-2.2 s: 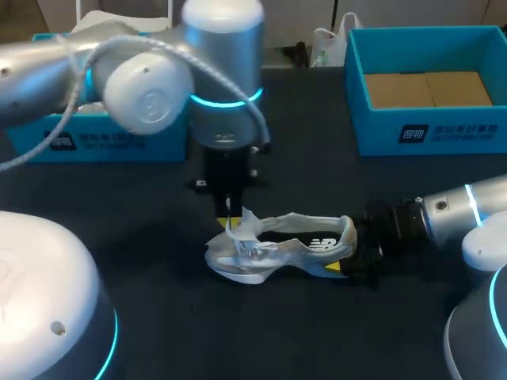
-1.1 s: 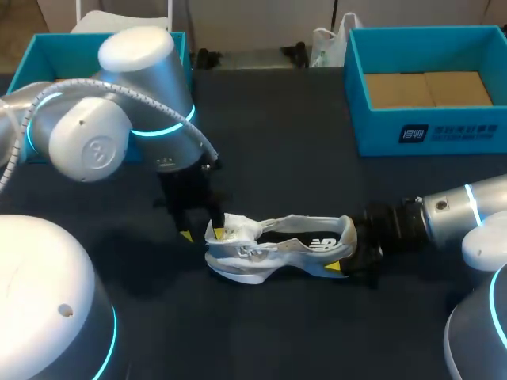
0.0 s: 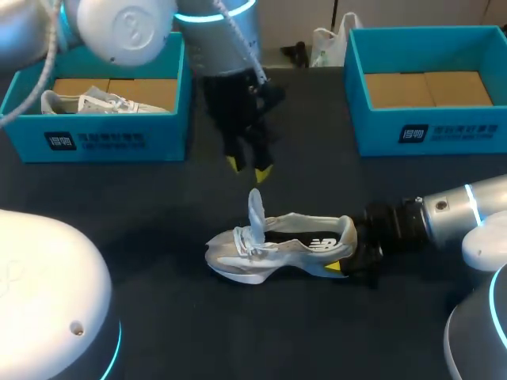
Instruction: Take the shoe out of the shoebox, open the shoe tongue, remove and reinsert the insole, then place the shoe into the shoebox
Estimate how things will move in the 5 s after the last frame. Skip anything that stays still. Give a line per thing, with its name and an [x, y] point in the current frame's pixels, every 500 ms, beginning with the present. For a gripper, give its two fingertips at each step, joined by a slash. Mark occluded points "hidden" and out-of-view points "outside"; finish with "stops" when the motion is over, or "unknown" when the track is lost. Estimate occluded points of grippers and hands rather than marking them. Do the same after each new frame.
robot's left gripper: [244, 169]/[262, 178] [288, 172]/[288, 172] [296, 178]/[296, 179] [304, 189]/[304, 189] [316, 211]/[316, 212] [315, 221]/[315, 222] [314, 234]/[314, 235] [310, 248]/[310, 249] [294, 255]/[294, 255] [293, 252]/[291, 265] [296, 247]/[295, 262]

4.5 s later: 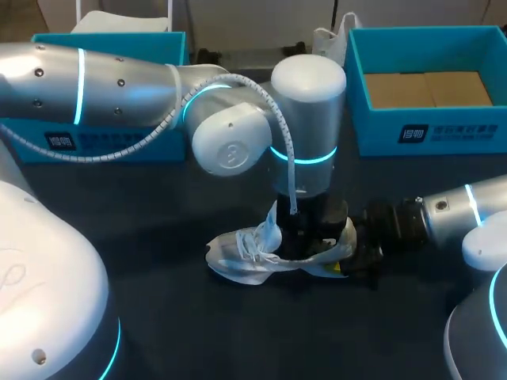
blue and black insole: [284, 248] hidden [284, 245] [284, 244] [285, 241] [286, 238] [292, 237] [298, 235] [303, 234] hidden hidden
robot's left gripper: [293, 252]/[291, 265] [296, 247]/[295, 262] [296, 248]/[297, 249] [298, 244]/[298, 245] [290, 233]/[290, 234] [289, 230]/[289, 231] [298, 227]/[298, 228] [311, 216]/[316, 233] [310, 221]/[314, 241] [315, 225]/[321, 245] [316, 224]/[324, 245]

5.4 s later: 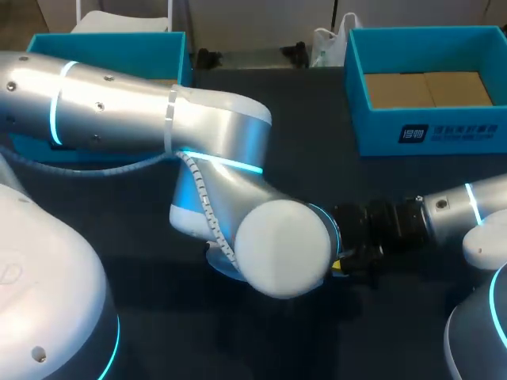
blue and black insole: hidden hidden hidden hidden hidden [312, 230] [313, 229] [314, 228] [321, 223] [332, 216] [354, 195]
robot's left gripper: [316, 219]/[327, 249] [317, 220]/[328, 247] [317, 217]/[327, 243] [318, 222]/[326, 241] [327, 223]/[328, 226] [331, 216]/[336, 229] [324, 218]/[329, 235] [322, 220]/[328, 236] [326, 228]/[326, 230] [340, 215]/[341, 217] [368, 187]/[369, 189]

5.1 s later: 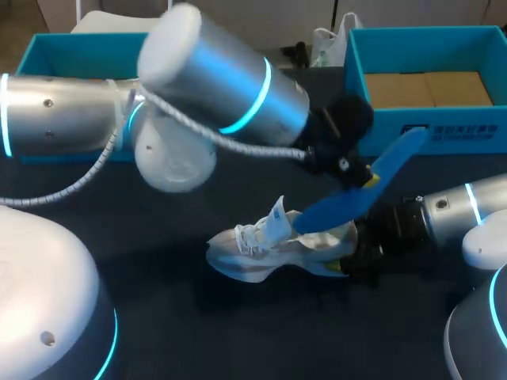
blue and black insole: [360, 188] [366, 168] [355, 157] [326, 129] [284, 111] [239, 118] [223, 128] [228, 131] stops
robot's left gripper: [374, 180]/[375, 181] [378, 159]/[379, 160] [371, 146]/[371, 147] [334, 111]/[335, 112] [295, 102]/[296, 103] [240, 111]/[240, 112] [223, 117]/[223, 118] [230, 123]/[230, 124] stops
robot's right gripper: [324, 266]/[322, 236] [325, 266]/[322, 236] [324, 266]/[322, 236] [324, 266]/[322, 236] [324, 266]/[322, 236] [324, 266]/[322, 236] [324, 266]/[322, 236] [325, 266]/[322, 236] [332, 267]/[331, 232] [340, 262]/[340, 227] [342, 253]/[348, 217]

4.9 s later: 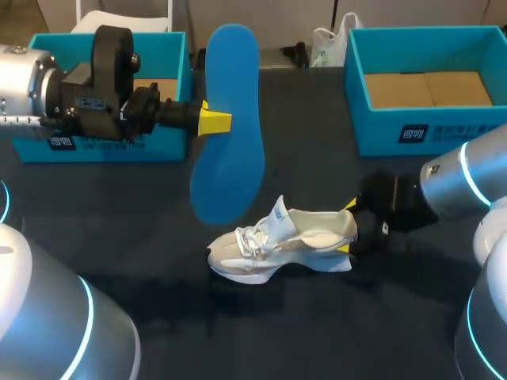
white and beige sneaker: [283, 245] [283, 245] [283, 245] [283, 245] [283, 245] [283, 245] [283, 245] [281, 246] [274, 240] [274, 227] [274, 225]
robot's right gripper: [342, 252]/[348, 216] [335, 251]/[342, 216] [325, 249]/[330, 213] [323, 245]/[327, 210] [319, 237]/[321, 201] [312, 239]/[314, 205] [314, 240]/[315, 217] [313, 231]/[313, 229] [308, 230]/[309, 229] [306, 227]/[308, 226] [304, 229]/[306, 228]

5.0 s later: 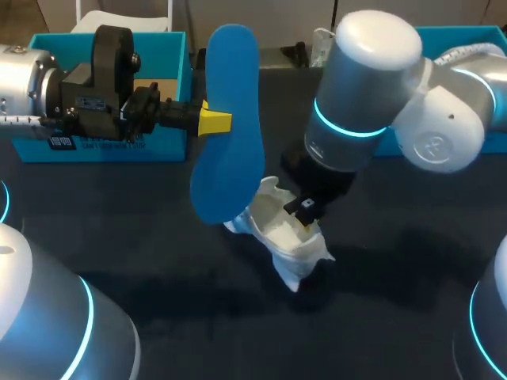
white and beige sneaker: [274, 225] [276, 219] [281, 223] [286, 229] stops
blue and black insole: [229, 129] [229, 129] [229, 129] [229, 129] [229, 129] [229, 129] [229, 129] [229, 129] [229, 129] [229, 126] [230, 113]
robot's left gripper: [231, 121]/[231, 122] [231, 121]/[231, 122] [231, 121]/[231, 122] [231, 121]/[231, 122] [231, 121]/[231, 122] [231, 121]/[231, 122] [231, 121]/[231, 122] [231, 121]/[231, 122] [231, 121]/[231, 122] [231, 121]/[231, 122] [230, 109]/[230, 111]
robot's right gripper: [304, 229]/[306, 228] [302, 238]/[304, 238] [304, 246]/[306, 246] [308, 252]/[310, 252] [304, 253]/[315, 254] [289, 234]/[326, 239] [299, 216]/[332, 224] [316, 185]/[340, 200] [324, 163]/[341, 182] [336, 140]/[344, 166] [333, 141]/[333, 170]

